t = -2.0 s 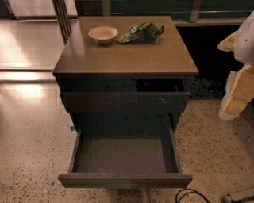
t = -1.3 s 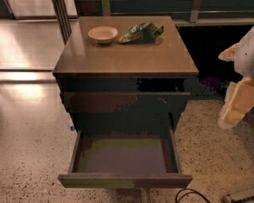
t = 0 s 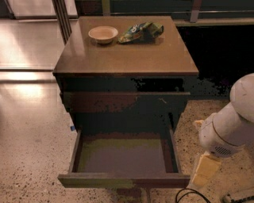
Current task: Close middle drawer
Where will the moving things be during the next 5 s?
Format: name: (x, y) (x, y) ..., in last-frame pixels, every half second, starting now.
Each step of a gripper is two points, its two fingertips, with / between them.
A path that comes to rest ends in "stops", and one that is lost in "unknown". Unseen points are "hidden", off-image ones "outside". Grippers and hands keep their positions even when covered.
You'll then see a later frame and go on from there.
robot gripper: (194, 123)/(192, 188) (196, 134)/(192, 196) (187, 149)/(179, 201) (172, 169)/(169, 193) (167, 177)/(165, 185) (167, 178)/(165, 186) (167, 179)/(165, 187) (162, 184)/(160, 190) (155, 191)/(154, 196) (154, 187)/(154, 193) (153, 184)/(153, 189)

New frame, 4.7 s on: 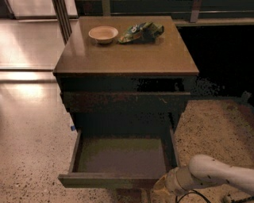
dark gray drawer: (125, 156) (125, 154) (125, 153) (125, 146) (125, 143) (125, 142) (125, 137) (125, 132) (125, 131) (125, 129) (125, 126)
robot gripper: (154, 186)/(154, 192) (152, 182)/(152, 188) (150, 179)/(151, 184) (149, 173)/(150, 178) (149, 169)/(150, 174) (148, 167)/(150, 172) (149, 160)/(150, 165) (149, 153)/(150, 157) (149, 150)/(150, 155) (151, 142)/(151, 146) (156, 126)/(157, 130)

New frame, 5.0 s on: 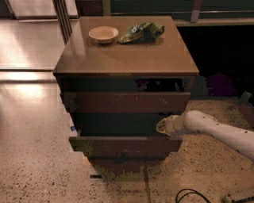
dark gray drawer: (125, 126) (125, 126) (125, 126) (125, 126) (125, 126) (125, 126) (125, 126) (125, 122) (125, 117) stops
robot gripper: (156, 126)/(157, 130) (156, 127)/(156, 132) (152, 135)/(152, 140) (147, 145)/(148, 150) (144, 154)/(144, 159) (143, 150)/(143, 154) (145, 145)/(145, 149) (147, 137)/(148, 142) (148, 133)/(149, 137) stops

